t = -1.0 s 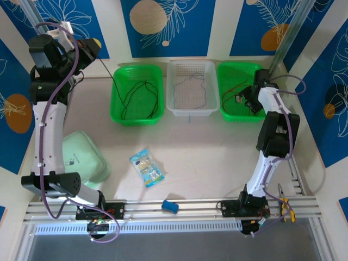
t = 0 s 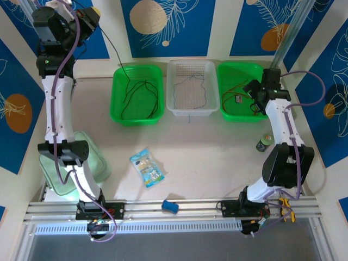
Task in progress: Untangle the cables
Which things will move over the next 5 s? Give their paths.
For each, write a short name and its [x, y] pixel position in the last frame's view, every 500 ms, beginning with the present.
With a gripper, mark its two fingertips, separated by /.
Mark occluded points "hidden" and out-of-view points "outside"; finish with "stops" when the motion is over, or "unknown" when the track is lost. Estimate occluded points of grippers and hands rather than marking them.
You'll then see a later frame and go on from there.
black cable: [132, 87] [139, 96] stops
robot's left gripper: [98, 12]/[98, 11] [122, 47]/[123, 47] [136, 80]/[136, 79] [143, 94]/[144, 94] [139, 96]/[150, 94] [128, 73]/[147, 73] [112, 97]/[132, 96] [100, 126]/[121, 127] [99, 131]/[119, 133] [103, 128]/[122, 129] [98, 123]/[118, 123]
robot's right gripper: [250, 91]/[264, 106] [237, 95]/[253, 109] [233, 105]/[249, 117] [233, 109]/[250, 122] [236, 111]/[253, 124] [236, 111]/[253, 122] [230, 121]/[248, 126] [233, 124]/[252, 127] [224, 125]/[242, 126] [223, 120]/[240, 121] [222, 121]/[240, 121]

